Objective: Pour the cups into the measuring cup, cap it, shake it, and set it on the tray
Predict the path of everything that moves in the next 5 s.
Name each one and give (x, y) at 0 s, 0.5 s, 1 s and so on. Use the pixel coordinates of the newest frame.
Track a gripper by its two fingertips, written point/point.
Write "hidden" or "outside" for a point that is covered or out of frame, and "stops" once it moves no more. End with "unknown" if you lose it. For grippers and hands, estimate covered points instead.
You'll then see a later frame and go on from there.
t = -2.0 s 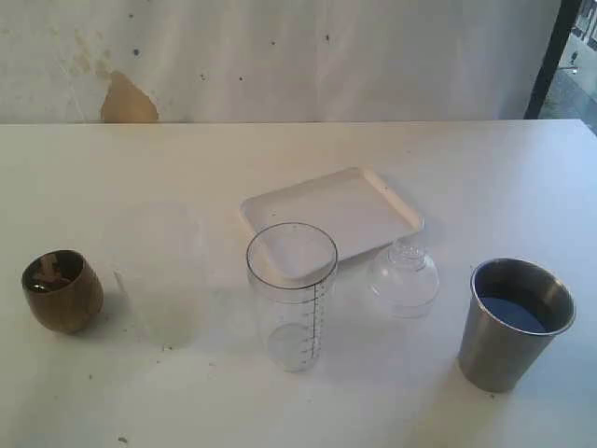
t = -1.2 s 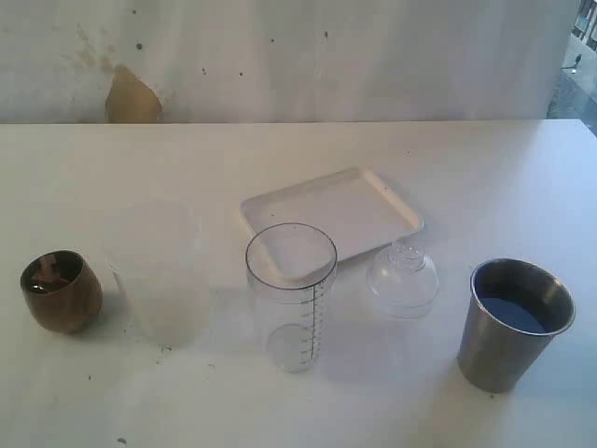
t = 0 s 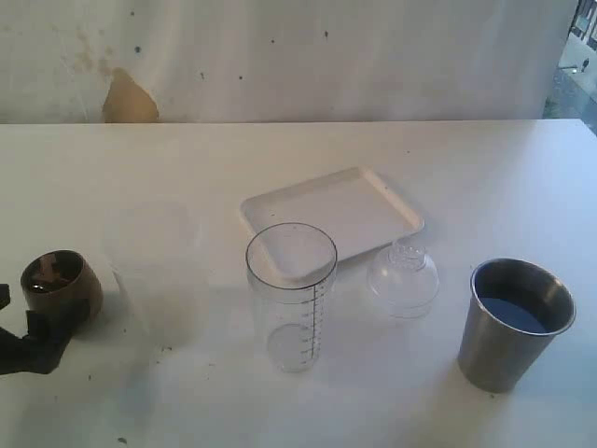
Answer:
brown wooden cup: (62, 291) (62, 291) (62, 291) (62, 291) (66, 292) (58, 263) (32, 190) (63, 125) (181, 72) (244, 95) (251, 135)
gold coins and brown pieces: (51, 276) (51, 276) (51, 276) (52, 276) (56, 276) (58, 276) hidden hidden (195, 50) (240, 85) (248, 121)
robot's left gripper: (4, 294)/(81, 309) (30, 297)/(100, 313) (43, 286)/(110, 306) (47, 297)/(112, 317) (61, 283)/(123, 307) (66, 286)/(114, 301) (26, 237)/(82, 246) (43, 90)/(100, 105) (183, 51)/(233, 79) (255, 80)/(285, 139) (274, 120)/(300, 173)

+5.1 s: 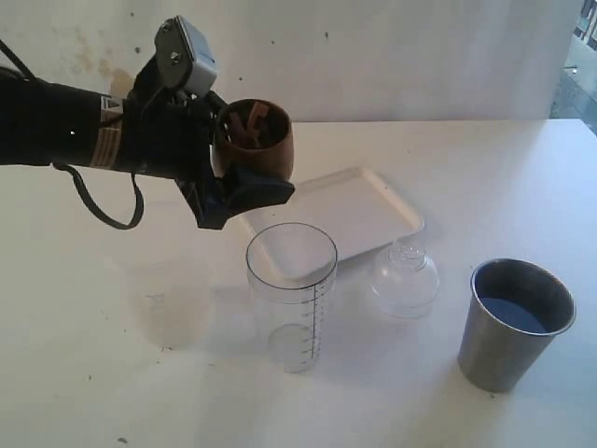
brown wooden cup: (253, 143) (249, 147) (257, 153) (268, 159) (275, 162) (274, 160) (273, 159) (272, 153) (286, 164) (290, 171) (283, 177)
gold coins and brown pieces: (250, 129) (248, 137) (259, 147) (273, 157) (280, 162) (280, 160) (279, 159) (280, 154) (293, 165) (296, 174) (289, 180)
robot's left gripper: (272, 138)/(295, 192) (262, 132)/(278, 196) (287, 135)/(301, 205) (295, 133)/(300, 208) (297, 132)/(298, 208) (309, 141)/(310, 219) (299, 135)/(298, 211) (300, 130)/(297, 211) (307, 128)/(303, 210) (309, 128)/(298, 209) (306, 141)/(291, 223)

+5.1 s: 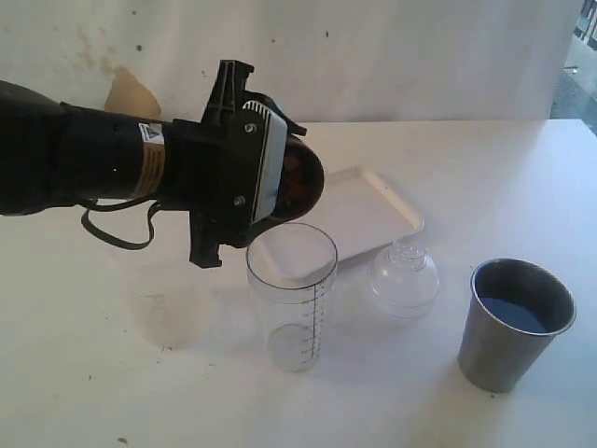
brown wooden cup: (282, 178) (267, 169) (268, 171) (271, 177) (272, 181) (274, 182) (273, 178) (282, 179) (284, 181) (284, 182) (284, 190)
gold coins and brown pieces: (288, 181) (282, 246) (294, 329) stops
robot's left gripper: (303, 132)/(289, 214) (290, 123)/(269, 199) (292, 123)/(267, 199) (306, 136)/(276, 208) (315, 143)/(279, 211) (308, 139)/(270, 204) (318, 143)/(274, 203) (316, 141)/(268, 198) (323, 145)/(273, 201) (325, 149)/(269, 195) (329, 161)/(269, 200)

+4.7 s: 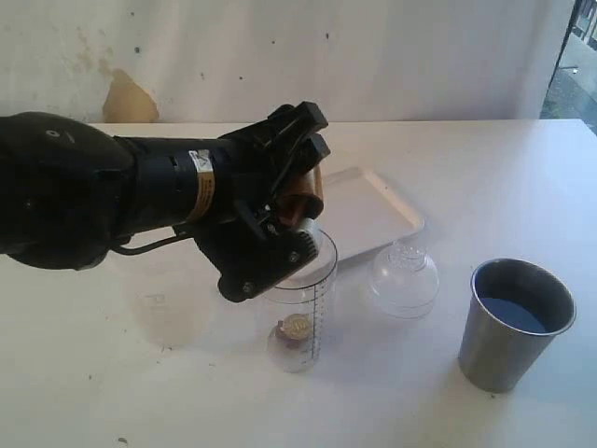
brown wooden cup: (284, 183) (285, 194) (281, 189) (343, 185) (307, 183) (270, 106) (183, 77) (58, 88) (116, 167) (149, 185) (151, 193)
robot's left gripper: (324, 147)/(267, 193) (327, 160)/(266, 199) (320, 154)/(261, 194) (385, 149)/(345, 226) (346, 131)/(286, 178) (329, 107)/(296, 183) (145, 2)/(200, 36) (33, 43)/(79, 46) (118, 173)/(153, 187) (155, 181)/(188, 200) (152, 196)/(191, 219)

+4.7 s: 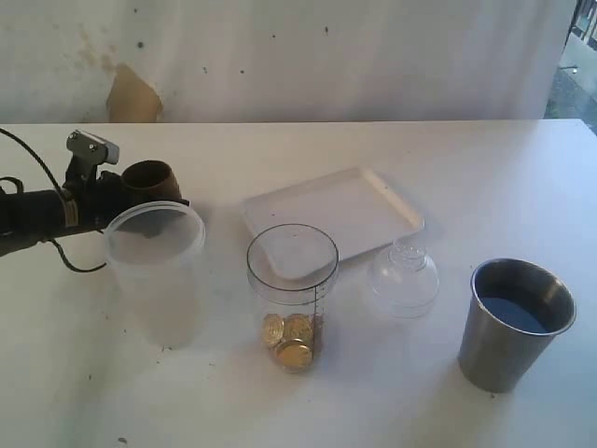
robot's left gripper: (154, 189)/(187, 207) (150, 190)/(193, 215) (137, 124)/(186, 149) (46, 15)/(120, 24) outside outside outside outside outside outside outside

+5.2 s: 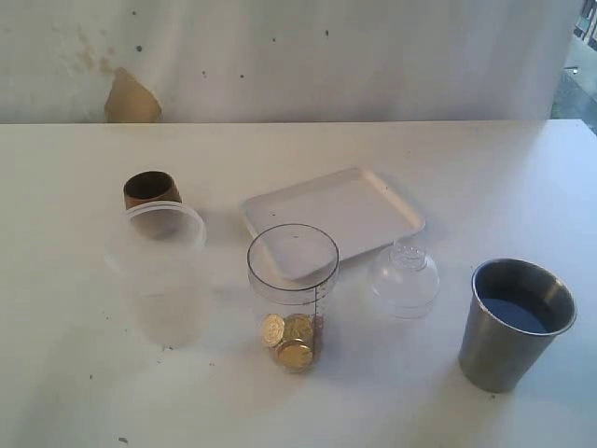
robot's right gripper: outside outside outside outside outside (588, 248)/outside (509, 277)/outside (491, 277)/outside (466, 292)/(565, 256) (448, 305)/(536, 276) (444, 319)/(528, 295)

